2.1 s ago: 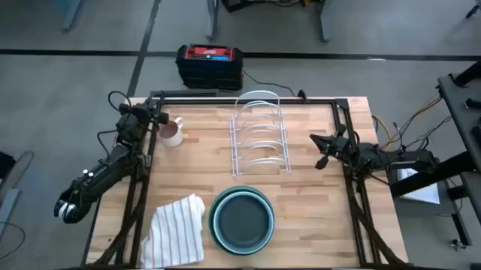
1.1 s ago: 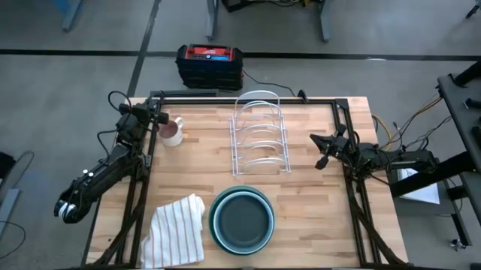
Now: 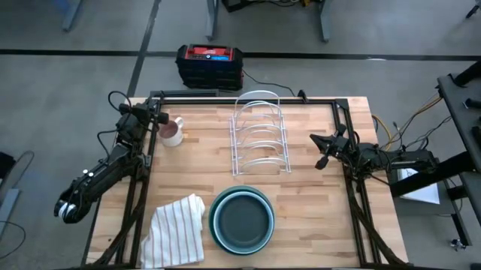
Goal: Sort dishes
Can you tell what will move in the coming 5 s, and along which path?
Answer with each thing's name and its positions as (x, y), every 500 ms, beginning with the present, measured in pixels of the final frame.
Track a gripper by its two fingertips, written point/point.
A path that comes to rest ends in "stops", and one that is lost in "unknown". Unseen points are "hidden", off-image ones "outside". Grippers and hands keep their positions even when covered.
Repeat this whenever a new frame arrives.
robot's left gripper: (151, 97)/(151, 97) (151, 97)/(151, 97) (151, 97)/(151, 97) (151, 97)/(151, 97) (151, 97)/(151, 97) (151, 97)/(151, 97) (156, 91)/(156, 91) (164, 90)/(164, 90) (181, 100)/(181, 100) (193, 124)/(193, 124) (199, 172)/(199, 172)
robot's right gripper: (310, 135)/(310, 135) (310, 135)/(310, 135) (310, 135)/(310, 135) (310, 135)/(310, 135) (310, 135)/(310, 135) (310, 135)/(310, 135) (311, 134)/(311, 134) (311, 136)/(311, 136) (314, 129)/(314, 129) (296, 136)/(296, 136) (289, 167)/(289, 167)

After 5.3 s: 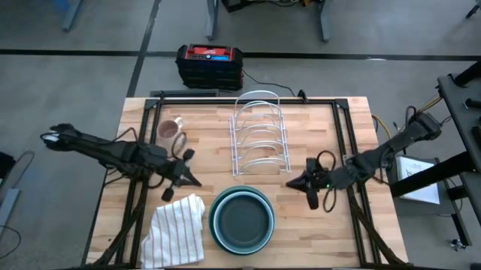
dark gray plate: (243, 221) (243, 221) (243, 221) (244, 221) (245, 221) (246, 221) (248, 221) (251, 222) (257, 218) (268, 168) (278, 148)
robot's left gripper: (201, 190)/(201, 190) (207, 206)/(207, 206) (216, 211)/(216, 211) (220, 213)/(220, 213) (222, 211)/(222, 211) (223, 210)/(223, 210) (224, 209)/(224, 209) (224, 209)/(224, 209) (222, 208)/(222, 208) (219, 200)/(219, 200) (217, 173)/(217, 173)
robot's right gripper: (286, 188)/(286, 188) (282, 205)/(282, 205) (274, 211)/(274, 211) (270, 208)/(270, 208) (267, 209)/(270, 206) (265, 210)/(269, 205) (263, 205)/(265, 203) (264, 201)/(264, 201) (267, 196)/(267, 196) (291, 146)/(291, 146) (304, 131)/(304, 131)

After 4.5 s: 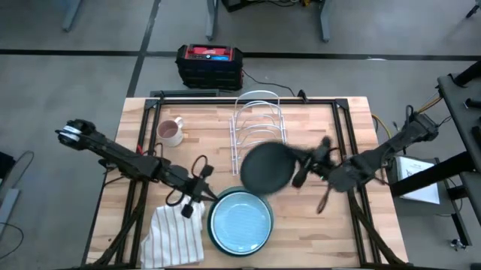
dark gray plate: (268, 168) (278, 148) (283, 136) (279, 140) (274, 144) (269, 147) (265, 151) (265, 153) (266, 154) stops
robot's left gripper: (219, 200)/(219, 200) (217, 173)/(217, 173) stops
robot's right gripper: (291, 146)/(291, 146) (304, 131)/(304, 131) (305, 122)/(305, 122) (298, 127)/(298, 127) (286, 137)/(286, 137) (277, 141)/(277, 141) (273, 140)/(273, 140) (274, 141)/(274, 141) (274, 142)/(276, 139) stops

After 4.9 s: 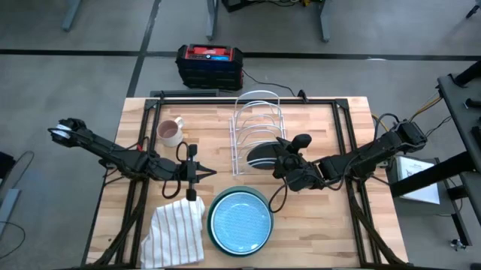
robot's left gripper: (216, 172)/(216, 172) (216, 172)/(216, 172) (216, 172)/(216, 172) (206, 202)/(206, 202) (210, 213)/(210, 213) (217, 223)/(217, 223) (217, 223)/(217, 223) (219, 221)/(219, 221) stops
robot's right gripper: (274, 144)/(277, 138) (273, 144)/(278, 136) (272, 143)/(278, 136) (276, 153)/(282, 144) (276, 193)/(280, 186) (274, 212)/(280, 207) (271, 215)/(277, 210) (270, 211)/(275, 205) (269, 212)/(275, 207) (261, 221)/(266, 217) (255, 219)/(260, 215)

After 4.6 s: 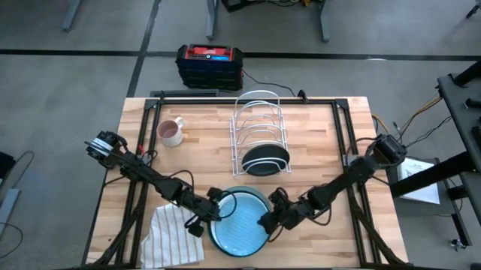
light blue plate: (244, 224) (244, 222) (243, 221) (244, 217) (250, 197) (261, 149) (263, 129) (264, 131) (265, 132) (266, 134) (268, 139)
robot's left gripper: (221, 220)/(221, 220) (221, 220)/(221, 220) (220, 220)/(220, 220) (217, 217)/(217, 217) (208, 212)/(208, 212) (204, 195)/(204, 195) (205, 172)/(205, 172) (203, 163)/(203, 163) stops
robot's right gripper: (258, 222)/(263, 219) (255, 217)/(259, 214) (256, 212)/(257, 212) (258, 205)/(258, 205) (267, 182)/(267, 182) (285, 140)/(285, 139) (285, 123)/(285, 123) (281, 119)/(281, 119) (281, 120)/(281, 120) (281, 125)/(281, 125) (281, 129)/(281, 129)

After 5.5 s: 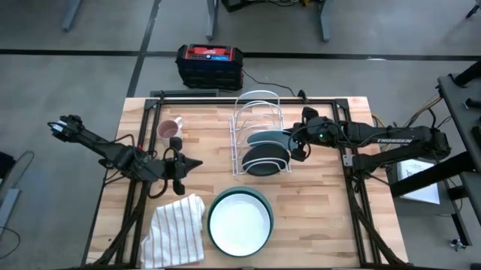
robot's left gripper: (203, 161)/(203, 161) (203, 162)/(203, 162) (203, 162)/(203, 162) (203, 162)/(203, 162) (203, 162)/(203, 162) (203, 162)/(203, 162) (202, 163)/(202, 163) (202, 163)/(202, 163) (202, 163)/(202, 163) (200, 180)/(200, 180) (209, 198)/(209, 198)
robot's right gripper: (284, 132)/(284, 132) (285, 133)/(285, 133) (283, 134)/(283, 134) (273, 135)/(273, 135) (272, 136)/(272, 135) (272, 136)/(273, 132) (275, 137)/(277, 131) (278, 139)/(282, 129) (284, 138)/(288, 127) (294, 146)/(299, 137) (298, 189)/(303, 182)

